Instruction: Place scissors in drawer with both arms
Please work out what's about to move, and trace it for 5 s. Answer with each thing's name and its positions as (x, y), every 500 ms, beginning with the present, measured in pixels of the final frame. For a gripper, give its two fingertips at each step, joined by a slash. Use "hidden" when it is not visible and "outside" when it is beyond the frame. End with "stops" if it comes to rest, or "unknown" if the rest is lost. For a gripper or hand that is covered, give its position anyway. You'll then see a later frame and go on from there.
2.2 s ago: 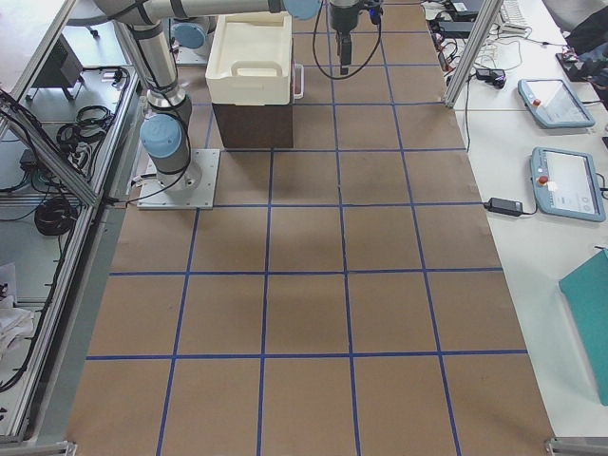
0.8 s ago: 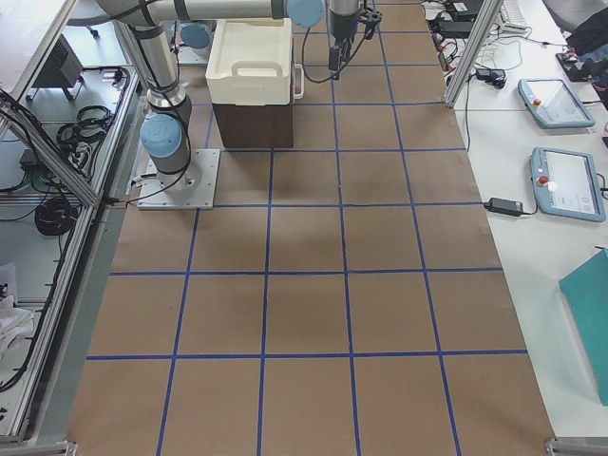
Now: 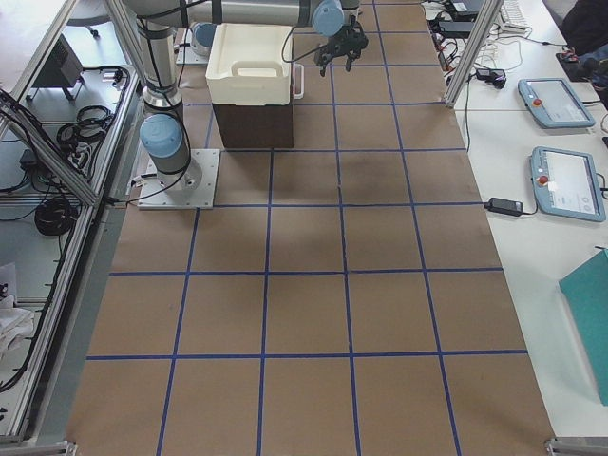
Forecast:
wooden drawer with white handle: (269, 85) (269, 85) (269, 85) (269, 85) (269, 85) (269, 85) (269, 85) (269, 85) (269, 85) (277, 85) (283, 85)
robot's left gripper: outside outside/(338, 1) (358, 9)/(340, 7) (360, 12)/(343, 12) (359, 18)/(343, 18) (359, 19)/(344, 18) (357, 19)/(348, 19) (357, 16)/(351, 16) (359, 14)/(353, 15) (363, 10)/(357, 11) (365, 6)/(358, 6)
robot's right gripper: (347, 71)/(324, 76) (337, 77)/(315, 77) (328, 79)/(306, 76) (323, 83)/(302, 78) (321, 85)/(300, 79) (319, 87)/(299, 81) (319, 89)/(299, 82) (319, 91)/(299, 85) (321, 93)/(301, 87) (329, 89)/(308, 85) (335, 85)/(315, 83)

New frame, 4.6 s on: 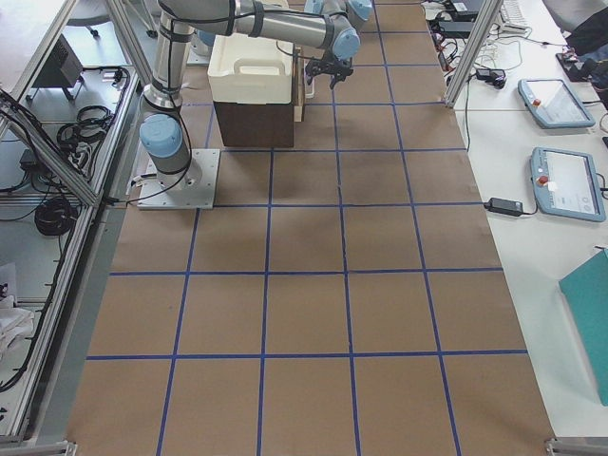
wooden drawer with white handle: (278, 85) (284, 85) (289, 85) (295, 86) (299, 86) (304, 86) (308, 87) (312, 87) (315, 88) stops
robot's left gripper: (364, 9)/(357, 10) (365, 6)/(358, 7) (364, 8)/(357, 8) outside outside outside outside outside stops
robot's right gripper: (330, 88)/(309, 85) (336, 85)/(315, 83) (341, 85)/(320, 84) (346, 85)/(325, 84) (351, 85)/(331, 85) (357, 87)/(337, 87) (360, 85)/(340, 86) (365, 85)/(345, 87) (368, 86)/(348, 88) stops

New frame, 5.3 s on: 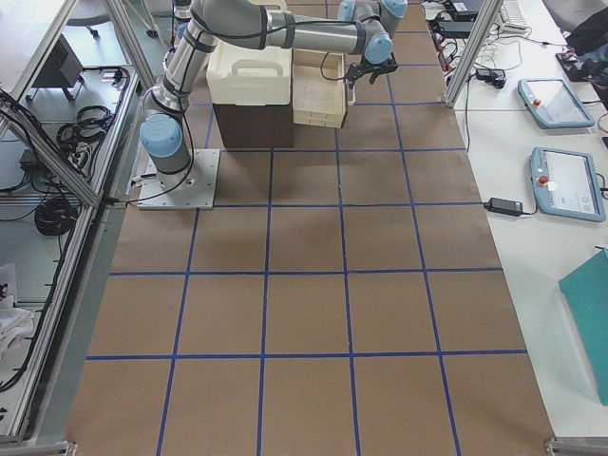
orange-handled scissors: hidden hidden hidden hidden hidden (327, 47) (326, 62) (321, 71) (316, 78) (314, 80) (312, 83)
robot's left gripper: outside outside outside (326, 2)/(318, 3) (327, 24)/(318, 25) (330, 43)/(322, 44) (330, 61)/(321, 62) (324, 71)/(315, 71) (320, 77)/(312, 77) (317, 82)/(309, 81) (318, 83)/(307, 82)
robot's right gripper: (370, 84)/(351, 88) (372, 75)/(354, 82) (375, 72)/(363, 85) (377, 73)/(370, 90) (372, 64)/(369, 83) (368, 60)/(368, 80) (368, 63)/(369, 83) (367, 64)/(369, 83) (365, 65)/(366, 85) stops

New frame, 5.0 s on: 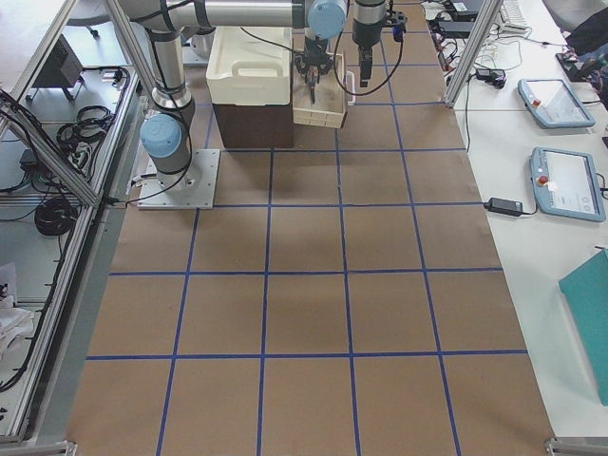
robot's left gripper: (318, 83)/(307, 82) (328, 80)/(309, 80) (339, 63)/(320, 66) (336, 36)/(317, 40) outside/(310, 2) outside outside outside outside stops
robot's right gripper: (362, 68)/(363, 88) (359, 72)/(360, 90) (355, 70)/(357, 88) (351, 63)/(353, 80) (349, 58)/(351, 76) (349, 59)/(351, 78) (347, 59)/(349, 77) (345, 58)/(347, 77) (343, 57)/(344, 76) stops

